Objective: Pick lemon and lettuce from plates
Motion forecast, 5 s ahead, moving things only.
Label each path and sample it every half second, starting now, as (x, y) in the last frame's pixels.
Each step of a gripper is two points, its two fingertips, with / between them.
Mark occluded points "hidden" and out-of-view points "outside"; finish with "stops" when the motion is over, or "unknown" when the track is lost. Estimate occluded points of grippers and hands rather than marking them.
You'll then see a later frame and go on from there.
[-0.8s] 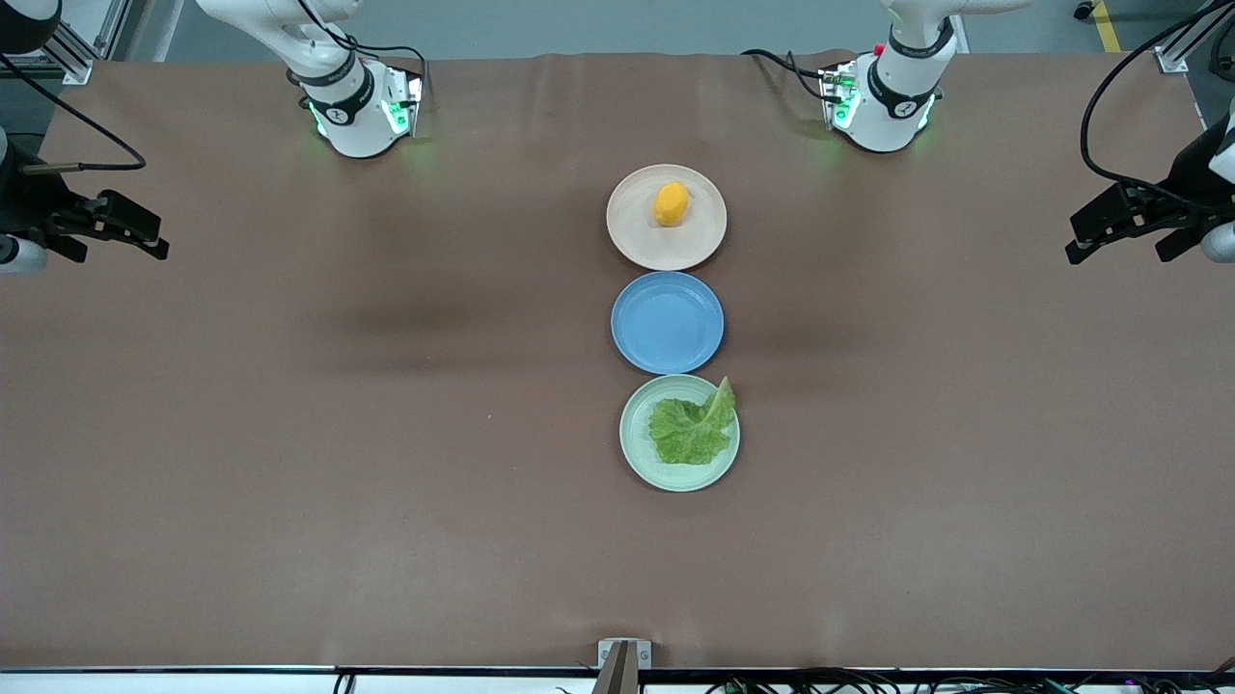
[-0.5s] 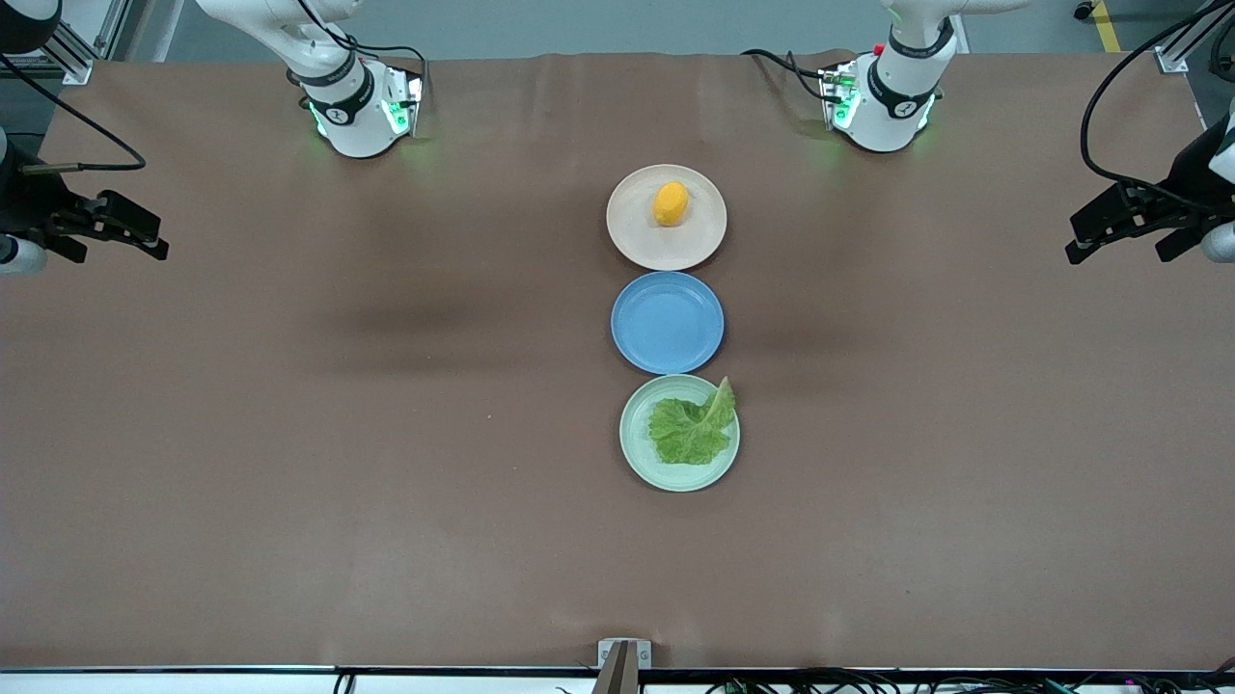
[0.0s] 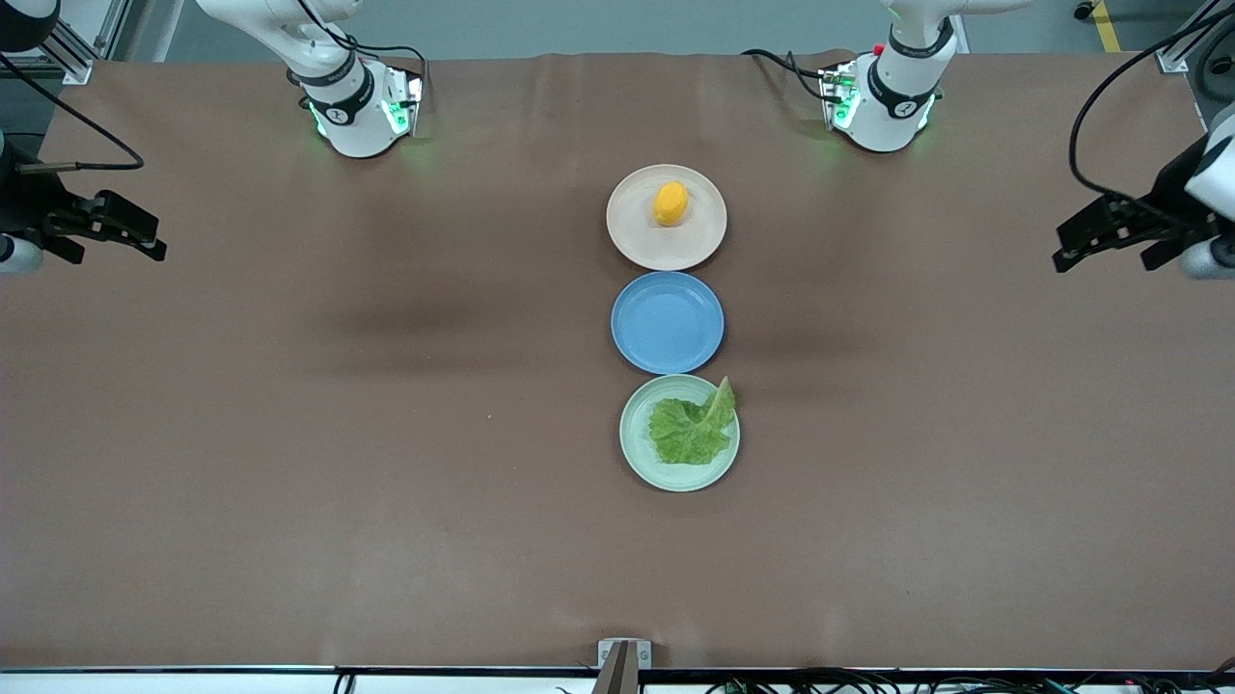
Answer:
yellow lemon: (670, 202) (670, 202) (670, 202) (670, 202) (670, 202) (670, 202) (670, 202) (670, 202) (666, 213) (663, 224) (569, 274)
green lettuce leaf: (693, 426) (693, 426) (693, 426) (693, 426) (693, 426) (693, 426) (693, 426) (693, 426) (694, 424) (694, 423) (729, 419)
robot's left gripper: (1060, 266)/(1141, 264) (940, 314)/(1012, 311) (811, 389)/(870, 369) (708, 412)/(750, 374) (669, 443)/(697, 400) (661, 445)/(689, 404) (661, 441)/(688, 403) (668, 438)/(690, 407) (671, 433)/(685, 412) (678, 422)/(680, 419) (700, 423)/(702, 420)
robot's right gripper: (79, 253)/(155, 251) (81, 255)/(157, 252) (148, 285)/(219, 278) (338, 223)/(403, 236) (533, 167)/(590, 183) (620, 174)/(667, 191) (641, 192)/(685, 210) (650, 186)/(692, 204) (651, 196)/(691, 211) (659, 210)/(687, 221) (579, 266)/(613, 275)

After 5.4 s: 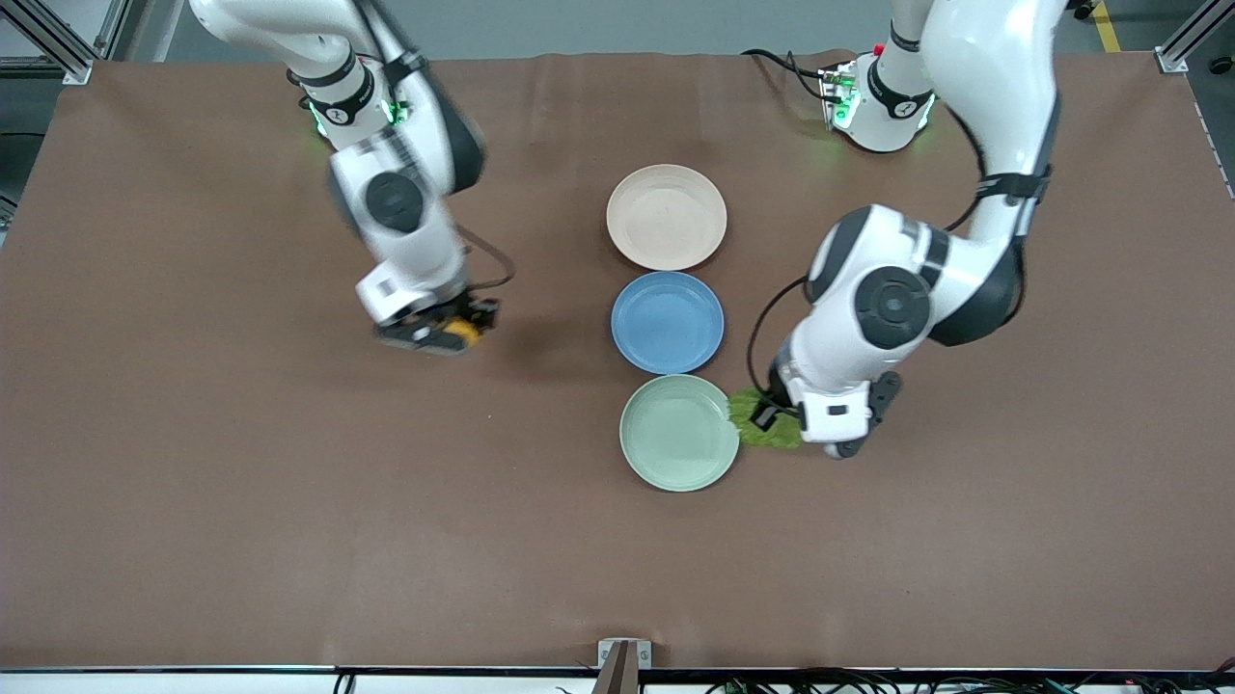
yellow lemon: (461, 328) (374, 360) (329, 376) (339, 376) (348, 375) stops
green lettuce leaf: (770, 414) (838, 389) (886, 364) stops
robot's left gripper: (765, 406)/(767, 403) (843, 368)/(846, 366) (882, 352)/(885, 351) (878, 350)/(881, 350) (885, 348)/(889, 348) (877, 347)/(906, 347) (914, 320)/(970, 320) (1001, 280)/(1068, 278) (1050, 256)/(1126, 255) (1065, 248)/(1143, 247) (1070, 247)/(1150, 246)
robot's right gripper: (435, 326)/(470, 332) (318, 359)/(353, 359) (310, 374)/(343, 373) (323, 375)/(355, 373) (328, 374)/(361, 371) (329, 372)/(362, 370) (309, 368)/(359, 364) (219, 358)/(280, 356) (136, 338)/(204, 338) (103, 329)/(175, 330) (107, 308)/(179, 309)

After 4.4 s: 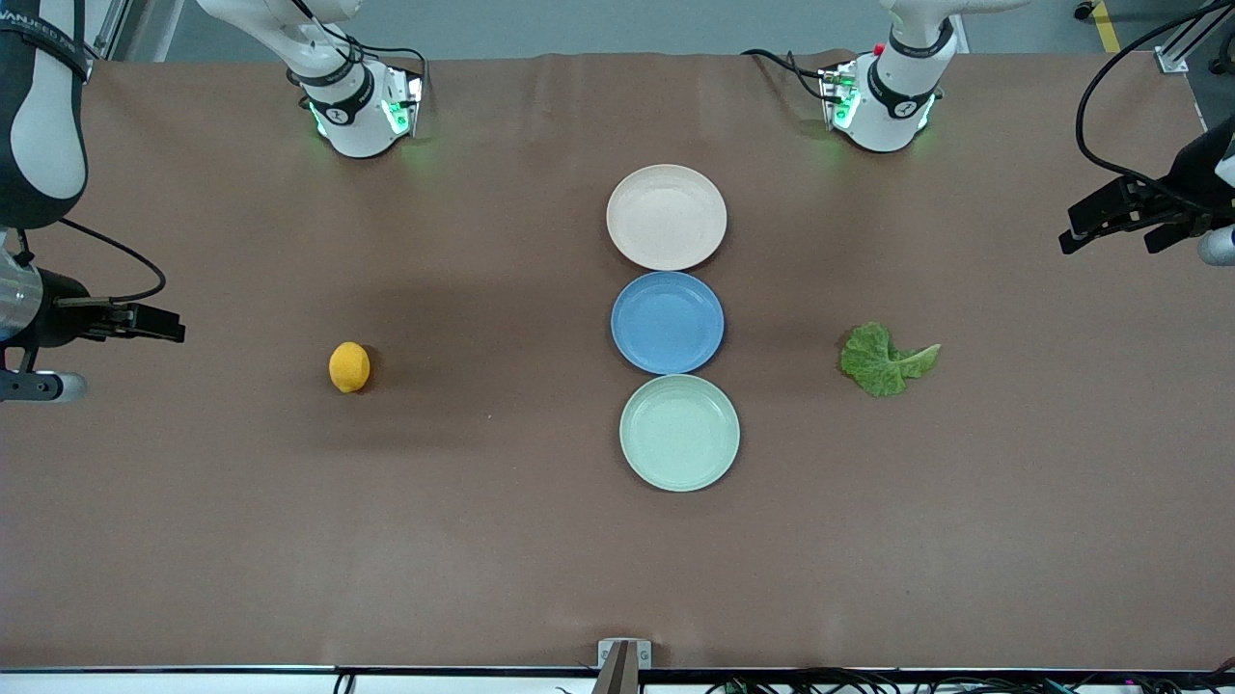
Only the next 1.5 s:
robot's right gripper: (101, 331)/(174, 332) (107, 311)/(179, 311) (111, 279)/(184, 278) (90, 261)/(166, 261)

